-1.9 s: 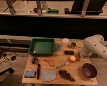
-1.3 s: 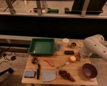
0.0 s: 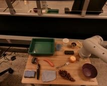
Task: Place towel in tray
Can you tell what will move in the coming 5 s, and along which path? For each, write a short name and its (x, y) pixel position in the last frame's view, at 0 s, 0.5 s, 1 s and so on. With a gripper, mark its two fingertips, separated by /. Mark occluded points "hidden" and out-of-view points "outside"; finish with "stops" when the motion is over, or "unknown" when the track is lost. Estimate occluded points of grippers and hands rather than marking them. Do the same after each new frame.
robot's right gripper: (81, 64)/(78, 51) (72, 67)/(68, 54) (64, 75)/(59, 61) (55, 81)/(48, 67) (48, 81)/(41, 68) (49, 79)/(43, 67) (50, 79)/(45, 68) (51, 81)/(45, 69) (51, 81)/(45, 70) (51, 81)/(45, 70) (50, 79)/(46, 72)

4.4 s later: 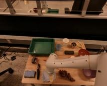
gray-blue towel: (49, 76) (49, 77) (48, 76) (47, 74) (43, 71) (41, 69) (41, 69) (43, 64) (45, 59) (44, 56) (44, 53)
robot's right gripper: (51, 81)/(45, 70) (50, 79)/(46, 72) (49, 77)/(47, 74) (48, 75)/(46, 72) (43, 70)/(42, 66) (42, 69)/(41, 66) (42, 69)/(40, 66) (43, 64)/(42, 61) (45, 59)/(44, 56) (44, 54)/(43, 51) (45, 53)/(43, 51)

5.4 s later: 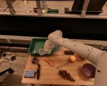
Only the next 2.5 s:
gray-blue towel: (44, 52) (44, 46) (43, 45) (41, 44) (42, 44) (45, 51)
robot's right gripper: (45, 52)/(44, 49) (44, 46)/(43, 44) (42, 44)/(41, 42) (42, 44)/(40, 41) (43, 47)/(39, 38) (43, 47)/(39, 38)

